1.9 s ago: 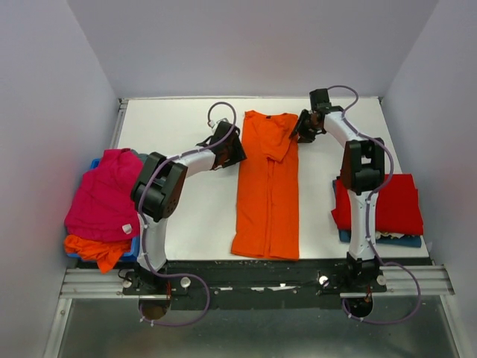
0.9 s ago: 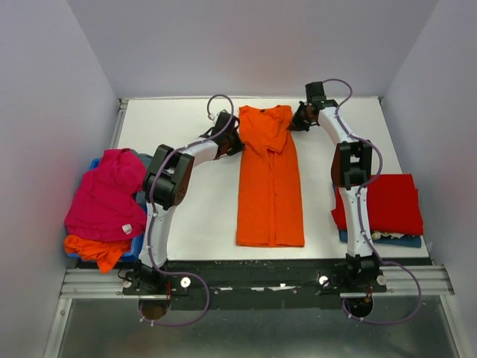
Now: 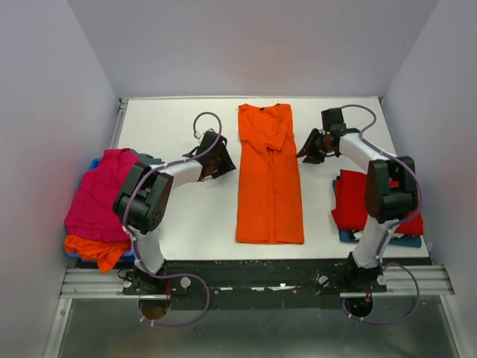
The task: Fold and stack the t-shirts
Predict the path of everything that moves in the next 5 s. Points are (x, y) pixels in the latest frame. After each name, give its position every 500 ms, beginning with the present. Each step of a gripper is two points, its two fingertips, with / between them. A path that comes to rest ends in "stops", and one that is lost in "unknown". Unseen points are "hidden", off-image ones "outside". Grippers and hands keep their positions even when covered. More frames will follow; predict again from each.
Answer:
orange t-shirt: (268, 176) (268, 176) (268, 176) (268, 177) (267, 179) (266, 181) (266, 170) (265, 160) (264, 155) stops
robot's left gripper: (225, 172)/(235, 167) (232, 212)/(241, 209) (235, 233)/(242, 231) (240, 238)/(240, 238) (236, 245)/(237, 244) (234, 245)/(234, 245) (238, 228)/(238, 228) (233, 181)/(233, 181) (236, 160)/(236, 160) (237, 149)/(237, 149) (237, 149)/(237, 149)
robot's right gripper: (296, 157)/(303, 161) (303, 214)/(309, 216) (303, 234)/(307, 236) (303, 239)/(303, 240) (303, 241)/(303, 241) (303, 242)/(303, 242) (300, 224)/(300, 224) (297, 191)/(297, 191) (296, 163)/(296, 163) (299, 152)/(299, 152) (297, 150)/(297, 150)

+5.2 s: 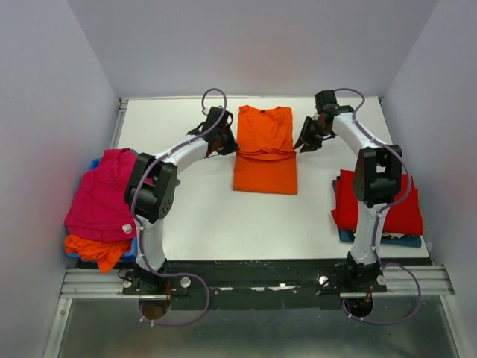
orange t-shirt: (265, 152) (265, 152) (265, 152) (265, 152) (265, 152) (265, 151) (266, 157) (267, 166) (267, 168) (267, 160) (267, 155)
robot's left gripper: (236, 149)/(238, 148) (223, 156)/(237, 150) (220, 191)/(231, 186) (228, 190)/(238, 187) (232, 189)/(238, 187) (236, 188)/(236, 188) (234, 190)/(234, 190) (232, 184)/(232, 184) (235, 177)/(235, 177) (235, 143)/(235, 143) (229, 132)/(244, 126)
robot's right gripper: (295, 149)/(300, 151) (297, 159)/(305, 163) (298, 193)/(303, 196) (294, 192)/(299, 194) (294, 191)/(295, 192) (296, 189)/(296, 189) (303, 191)/(303, 191) (309, 188)/(309, 188) (306, 179)/(306, 179) (302, 145)/(302, 145) (293, 126)/(307, 135)

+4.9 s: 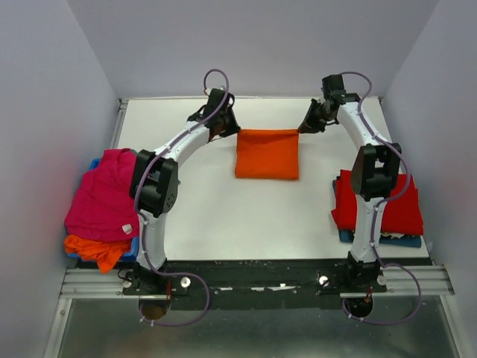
orange t-shirt: (268, 154) (267, 156) (268, 155) (268, 153) (268, 154) (291, 145) (356, 189) (376, 205) (385, 213) (382, 205) (380, 198)
robot's left gripper: (236, 131)/(238, 130) (227, 142)/(240, 137) (231, 142)/(242, 139) (241, 137)/(241, 136) (238, 135)/(238, 135) (261, 129)/(261, 129) (325, 175)/(325, 175) (350, 192)/(350, 192) (358, 196)/(358, 196) (358, 182)/(358, 182) (352, 169)/(352, 169)
robot's right gripper: (298, 131)/(301, 133) (296, 141)/(305, 146) (291, 138)/(297, 142) (291, 139)/(291, 139) (296, 132)/(296, 132) (331, 137)/(331, 137) (406, 177)/(406, 177) (430, 193)/(430, 193) (438, 199)/(438, 199) (431, 187)/(431, 187) (419, 181)/(419, 181)

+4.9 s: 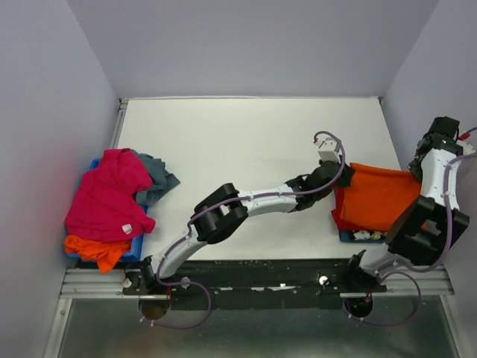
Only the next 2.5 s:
robot's left gripper: (352, 169)/(352, 169) (333, 169)/(352, 170) (353, 165)/(353, 165) (351, 183)/(351, 183) (329, 156)/(348, 160) (259, 168)/(284, 172)
robot's right gripper: (421, 181)/(421, 181) (423, 166)/(432, 177) (413, 196)/(413, 196) (408, 213)/(408, 213) (384, 153)/(402, 172) (330, 157)/(351, 164)

